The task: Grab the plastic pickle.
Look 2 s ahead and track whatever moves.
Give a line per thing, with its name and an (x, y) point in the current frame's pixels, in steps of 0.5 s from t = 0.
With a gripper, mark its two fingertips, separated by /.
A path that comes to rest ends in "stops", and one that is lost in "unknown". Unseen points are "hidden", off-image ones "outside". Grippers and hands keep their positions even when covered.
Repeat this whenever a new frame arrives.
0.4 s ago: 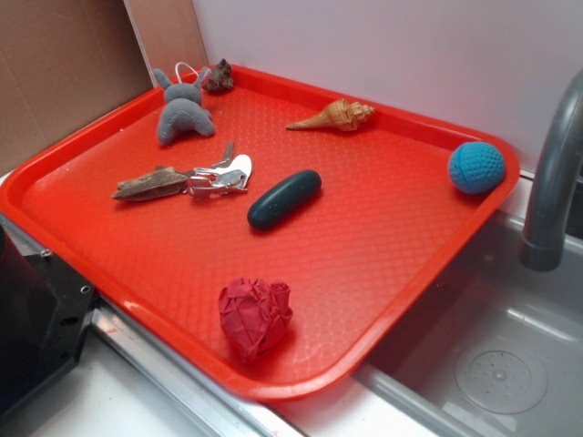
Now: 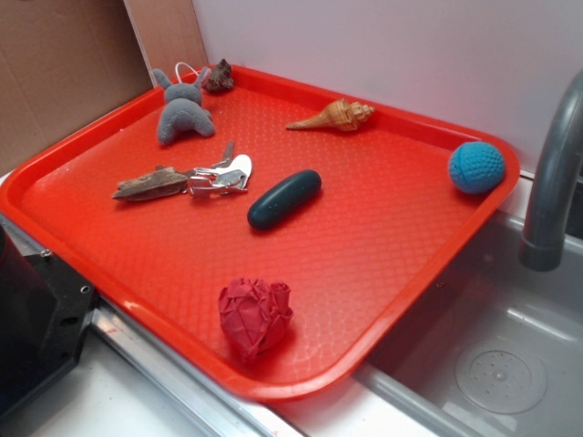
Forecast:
robot's right gripper: outside (150, 81)/(208, 100) (239, 148)/(299, 170) (273, 191)/(330, 213) (263, 193)/(304, 207)

